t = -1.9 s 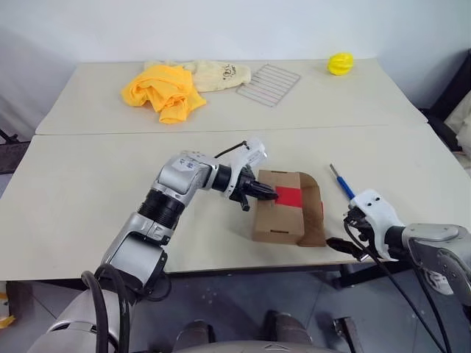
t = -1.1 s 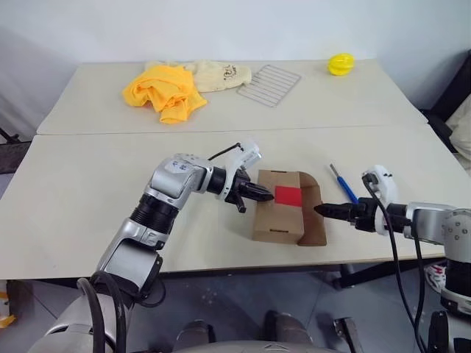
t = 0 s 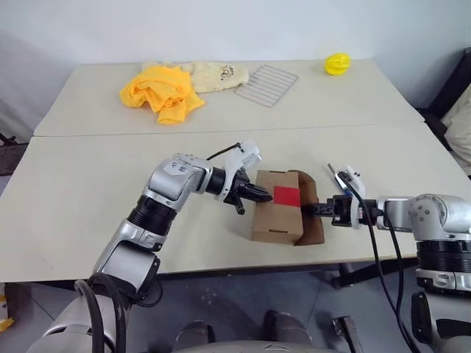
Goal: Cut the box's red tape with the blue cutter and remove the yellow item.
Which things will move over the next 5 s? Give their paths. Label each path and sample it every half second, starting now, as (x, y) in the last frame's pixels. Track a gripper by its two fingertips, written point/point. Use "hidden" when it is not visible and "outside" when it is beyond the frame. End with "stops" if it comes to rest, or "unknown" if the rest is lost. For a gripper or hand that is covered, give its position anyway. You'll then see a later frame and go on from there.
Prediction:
cardboard box with red tape: (286, 207) (288, 197) (289, 186) (288, 187) (287, 191) (285, 197) (280, 208) (285, 210) (285, 206) (284, 203) (283, 202)
yellow plush toy: hidden hidden hidden hidden hidden hidden (254, 211) (263, 215) (261, 210) hidden hidden
left gripper: (273, 199)/(272, 196) (264, 201)/(262, 199) (255, 204)/(253, 201) (252, 180)/(250, 177) (285, 159)/(283, 156) (260, 194)/(258, 191) (238, 201)/(234, 195) (231, 217)/(221, 199) (251, 174)/(237, 156) (272, 156)/(264, 147) (268, 175)/(265, 170)
right gripper: (300, 208)/(302, 210) (299, 190)/(301, 192) (298, 172)/(301, 174) (300, 173)/(303, 175) (301, 175)/(304, 177) (304, 182)/(307, 184) (312, 203)/(315, 204) (311, 205)/(314, 206) (308, 197)/(311, 199) (307, 193)/(310, 194) (308, 191)/(311, 193)

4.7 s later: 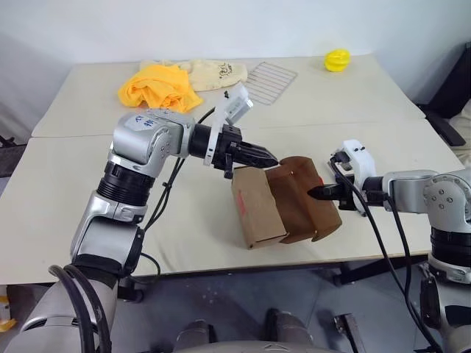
cardboard box with red tape: (284, 203) (283, 202) (282, 201) (281, 202) (280, 206) (282, 210) (289, 209) (289, 208) (293, 207) stops
yellow plush toy: hidden hidden (259, 210) (256, 211) (253, 212) (257, 214) (263, 215) (259, 215) (261, 218) (261, 220) (261, 221)
left gripper: (279, 163)/(275, 158) (261, 183)/(258, 178) (244, 202)/(241, 197) (237, 204)/(235, 199) (232, 206)/(230, 201) (229, 207)/(227, 203) (230, 206)/(227, 202) (218, 191)/(216, 188) (230, 190)/(230, 183) (250, 215)/(252, 202) (266, 231)/(266, 219)
right gripper: (308, 193)/(311, 194) (308, 190)/(311, 192) (309, 188)/(312, 189) (308, 190)/(311, 191) (307, 196)/(310, 198) (308, 203)/(311, 204) (305, 181)/(324, 173) (319, 183)/(339, 161) (339, 220)/(352, 186) (352, 230)/(365, 194) (365, 237)/(379, 199)

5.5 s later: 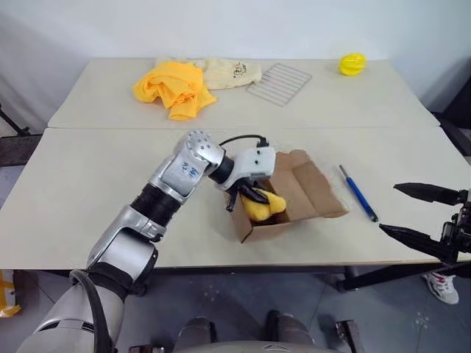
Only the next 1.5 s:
cardboard box with red tape: (281, 196) (265, 197) (263, 197) (260, 197)
yellow plush toy: (261, 202) (258, 112) (154, 156) (160, 163)
left gripper: (269, 202)/(266, 196) (268, 103)/(261, 98) (160, 149)/(154, 147) (161, 148)/(130, 135)
right gripper: (378, 225)/(393, 187) (389, 187)/(400, 149) (378, 183)/(382, 151) (367, 173)/(371, 143)

